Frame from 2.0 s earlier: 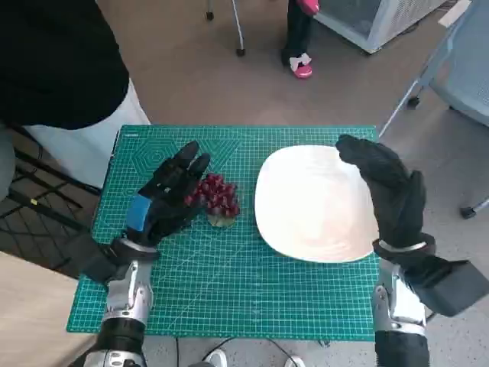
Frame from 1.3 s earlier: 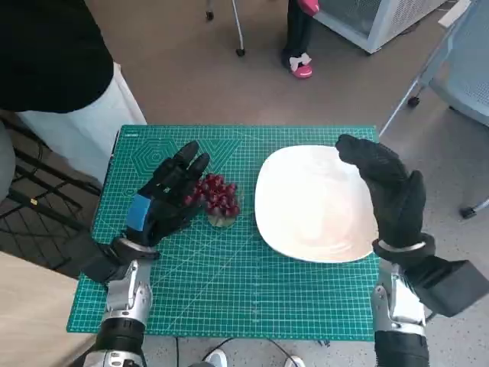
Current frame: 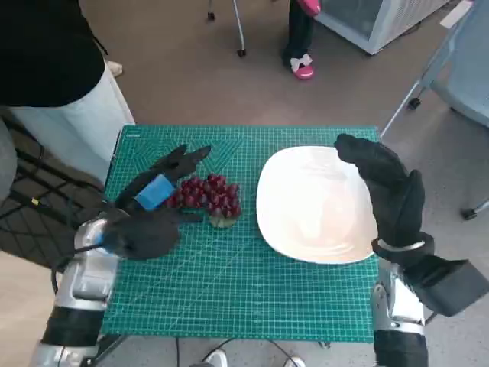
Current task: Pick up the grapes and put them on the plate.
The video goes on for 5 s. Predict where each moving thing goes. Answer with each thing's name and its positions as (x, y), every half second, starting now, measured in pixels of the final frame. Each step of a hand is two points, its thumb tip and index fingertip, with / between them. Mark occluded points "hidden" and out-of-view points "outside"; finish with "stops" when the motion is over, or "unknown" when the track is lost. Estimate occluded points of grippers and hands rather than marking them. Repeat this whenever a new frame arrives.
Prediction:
left black-gloved robot hand: (202, 218)/(209, 148) (206, 216)/(219, 150) (206, 216)/(219, 155) (207, 216)/(219, 160) (209, 217)/(220, 164) (212, 217)/(223, 167) (213, 216)/(225, 169) (213, 215)/(226, 169) (214, 213)/(227, 174) (215, 211)/(225, 178) (215, 210)/(225, 179)

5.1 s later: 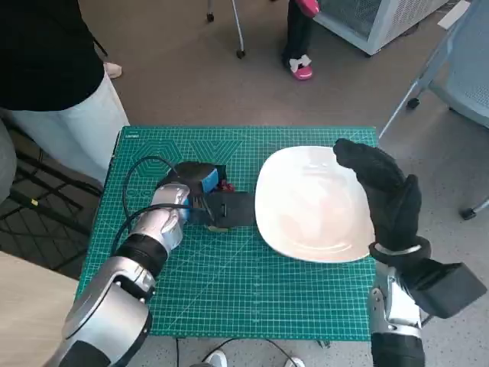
bunch of red grapes: (210, 203) (210, 203) (212, 198) (216, 183) (222, 166) (237, 169) (276, 166) (287, 174) (298, 182) (303, 189) (302, 196)
left black-gloved robot hand: (215, 210)/(225, 179) (215, 210)/(225, 179) (216, 206)/(226, 174) (221, 190)/(232, 156) (228, 175)/(239, 138) (243, 178)/(254, 142) (281, 174)/(293, 138) (294, 180)/(309, 147) (307, 186)/(325, 157) (313, 191)/(332, 164) (314, 198)/(342, 160)
right black-gloved robot hand: (413, 176)/(336, 146) (413, 175)/(336, 145) (411, 173)/(335, 144) (411, 170)/(335, 142) (412, 168)/(335, 140) (416, 169)/(338, 139) (423, 173)/(345, 140) (432, 180)/(355, 145) (441, 188)/(364, 150) (445, 191)/(369, 151) (442, 191)/(368, 152)

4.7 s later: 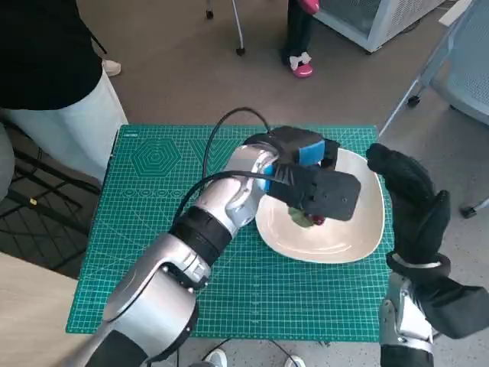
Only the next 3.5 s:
left black-gloved robot hand: (313, 193)/(332, 166) (315, 201)/(348, 156) (286, 191)/(307, 146) (258, 181)/(266, 136) (229, 171)/(225, 125) (217, 180)/(214, 133) (207, 188)/(204, 139) (206, 191)/(203, 141)
right black-gloved robot hand: (444, 192)/(369, 151) (441, 191)/(367, 152) (437, 190)/(363, 152) (433, 189)/(359, 152) (429, 188)/(355, 152) (421, 183)/(346, 148) (414, 178)/(339, 145) (415, 177)/(338, 144)

